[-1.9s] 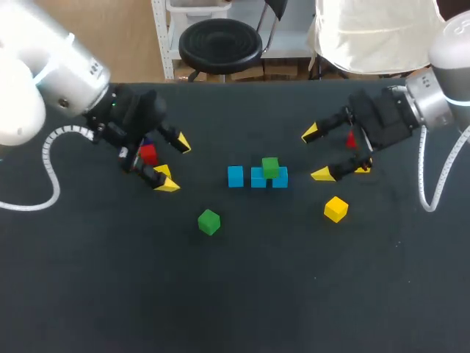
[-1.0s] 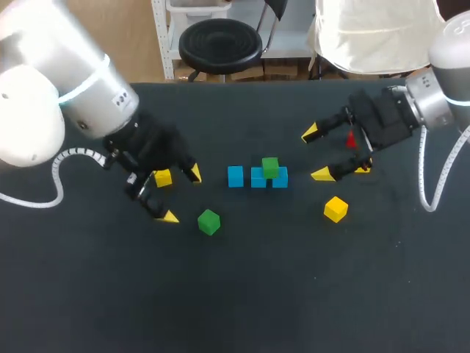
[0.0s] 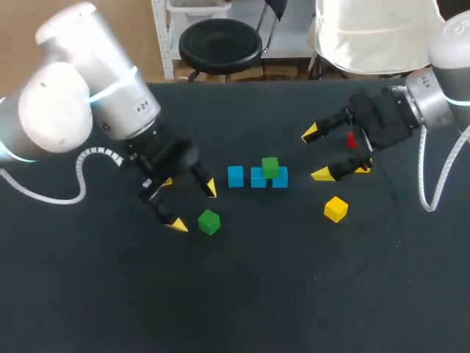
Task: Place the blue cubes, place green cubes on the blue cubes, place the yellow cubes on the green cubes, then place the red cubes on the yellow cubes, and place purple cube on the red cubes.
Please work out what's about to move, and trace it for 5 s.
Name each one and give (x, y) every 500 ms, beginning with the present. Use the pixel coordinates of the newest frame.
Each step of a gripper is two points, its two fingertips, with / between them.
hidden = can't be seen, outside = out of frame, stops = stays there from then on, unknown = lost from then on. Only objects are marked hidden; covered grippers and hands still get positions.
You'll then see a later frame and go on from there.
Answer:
green cube: (209, 222) (210, 222) (210, 221) (211, 221) (211, 224) (213, 225) (207, 213) (203, 204) stops
robot's left gripper: (212, 197)/(185, 228) (215, 199)/(192, 227) (212, 204)/(198, 222) (217, 203)/(192, 230) (217, 214)/(202, 228) (215, 216)/(205, 225) (206, 199)/(200, 209) (197, 195)/(196, 206) (196, 196)/(195, 217) (200, 193)/(195, 219) (203, 191)/(197, 214)

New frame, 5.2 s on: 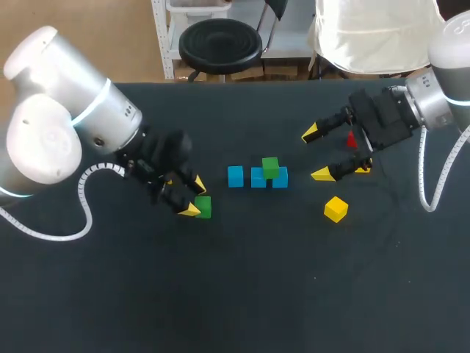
green cube: (203, 207) (203, 207) (204, 205) (210, 194) (216, 183) (219, 180) (226, 177) (245, 171) (249, 171) stops
robot's left gripper: (202, 193)/(197, 212) (202, 195)/(198, 212) (201, 198)/(199, 209) (201, 190)/(200, 201) (210, 176)/(209, 188) (215, 172)/(214, 184) (215, 172)/(214, 184) (243, 164)/(242, 176) stops

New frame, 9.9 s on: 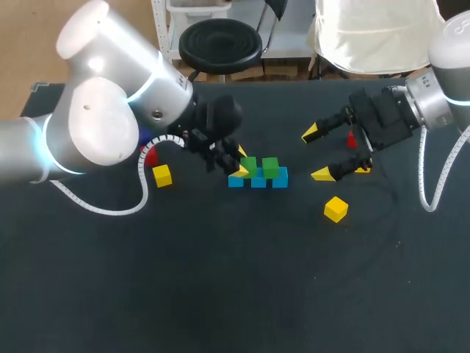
robot's left gripper: (244, 161)/(244, 172) (244, 162)/(245, 173) (244, 162)/(244, 173) (243, 162)/(244, 173) (243, 161)/(244, 172) (243, 154)/(245, 181) (239, 137)/(241, 170) (215, 129)/(217, 162) (209, 132)/(210, 164) stops
robot's right gripper: (313, 175)/(305, 140) (313, 175)/(305, 140) (313, 175)/(305, 140) (313, 175)/(305, 140) (313, 175)/(305, 140) (313, 175)/(305, 140) (313, 175)/(305, 140) (313, 175)/(305, 140) (313, 175)/(305, 140) (315, 175)/(306, 140) (358, 194)/(335, 157)

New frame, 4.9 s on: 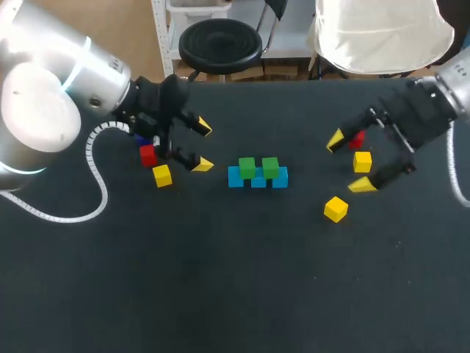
yellow cube: (336, 210) (336, 210) (336, 210) (336, 210) (336, 210) (336, 210) (335, 204) (334, 197) (328, 185) (314, 165) (303, 149)
robot's right gripper: (350, 188)/(331, 151) (362, 194)/(340, 158) (373, 213)/(344, 178) (368, 221)/(336, 186) (363, 225)/(332, 192) (353, 224)/(325, 194) (343, 214)/(330, 200) (338, 205)/(329, 195) (334, 184)/(328, 173) (316, 160)/(312, 148) (305, 149)/(301, 137)

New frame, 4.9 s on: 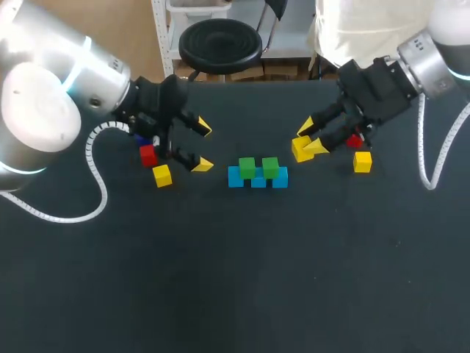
yellow cube: (303, 149) (303, 149) (295, 149) (285, 154) (275, 158) (264, 163) (264, 161) (262, 162) (263, 163) (262, 161) (262, 159)
robot's right gripper: (305, 149)/(301, 137) (305, 149)/(301, 137) (298, 150)/(294, 138) (270, 146)/(268, 135) (264, 158)/(263, 147) (264, 162)/(264, 151) (263, 161)/(264, 150) (262, 162)/(263, 151) (263, 164)/(264, 152) (263, 160)/(263, 148) (262, 160)/(263, 149)

